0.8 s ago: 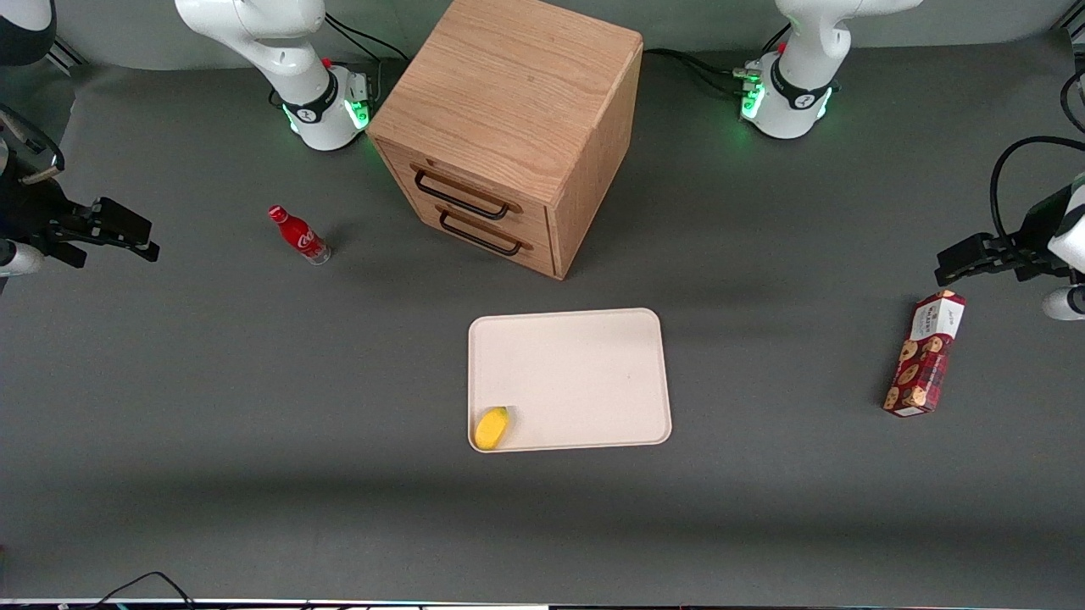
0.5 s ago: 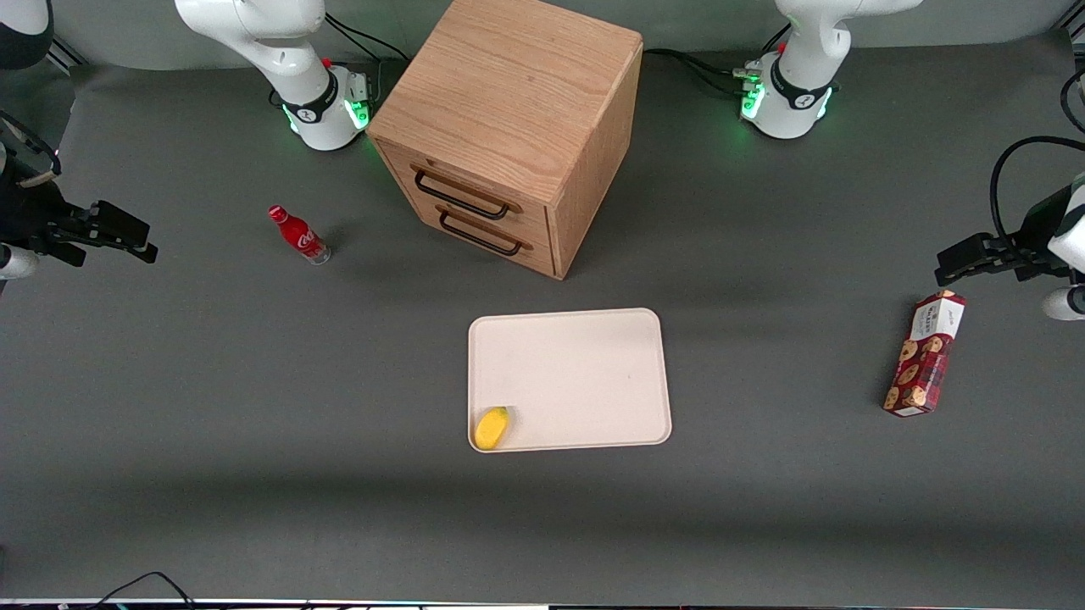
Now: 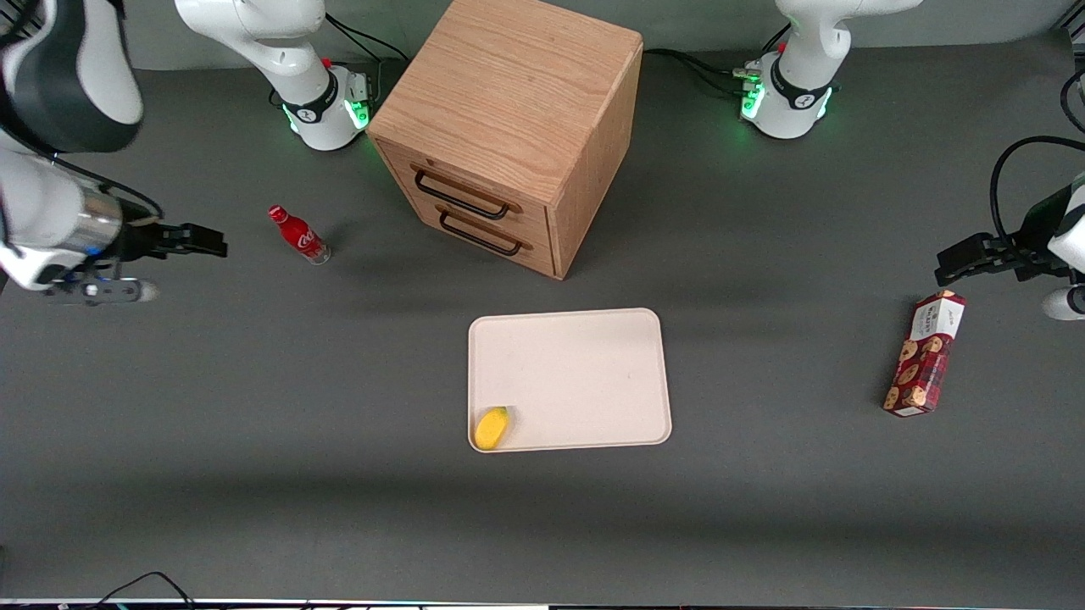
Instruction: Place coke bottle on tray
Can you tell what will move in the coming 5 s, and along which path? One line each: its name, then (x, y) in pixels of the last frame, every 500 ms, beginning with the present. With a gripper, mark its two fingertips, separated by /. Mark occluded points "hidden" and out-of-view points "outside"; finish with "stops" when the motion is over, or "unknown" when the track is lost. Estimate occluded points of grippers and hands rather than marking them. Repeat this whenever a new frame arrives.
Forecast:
red coke bottle: (302, 237) (302, 237) (302, 237) (302, 237) (292, 244) (257, 265) (233, 288) (336, 332) (439, 376) (485, 372) (488, 368)
gripper: (170, 253)/(226, 251) (231, 227)/(280, 225) (261, 218)/(305, 216) (270, 219)/(302, 218) (279, 222)/(294, 221) (245, 239)/(263, 238) (190, 262)/(211, 262) (284, 315)/(305, 318) (418, 351)/(437, 353) (466, 349)/(484, 352) (471, 347)/(489, 350)

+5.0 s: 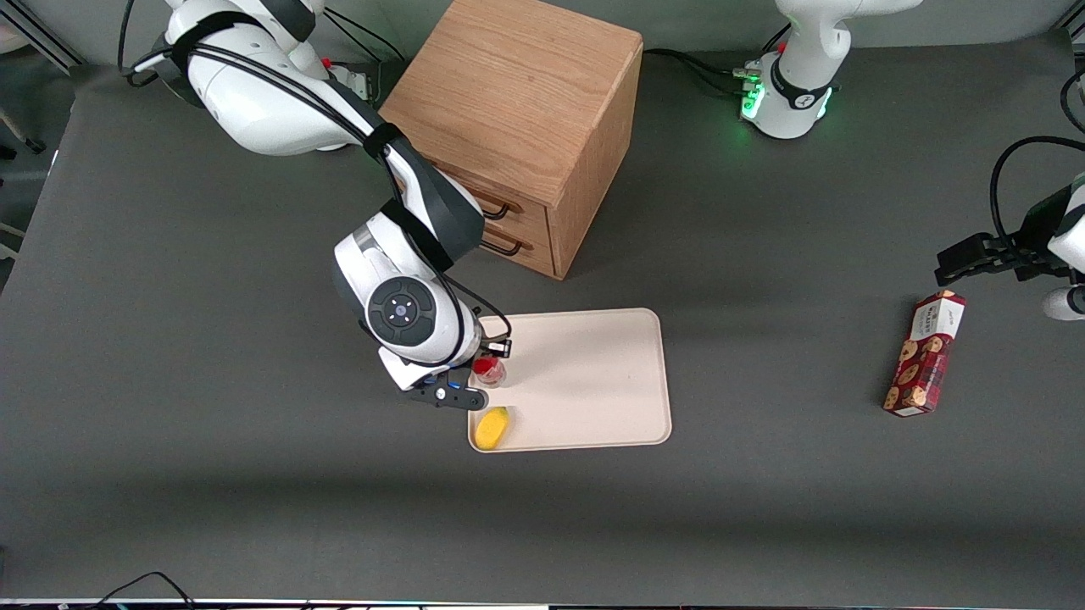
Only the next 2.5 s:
gripper: (471, 347)/(489, 350) (471, 348)/(488, 350) (458, 348)/(500, 354) (384, 358)/(442, 369) (194, 335)/(260, 342) (77, 266)/(138, 273)

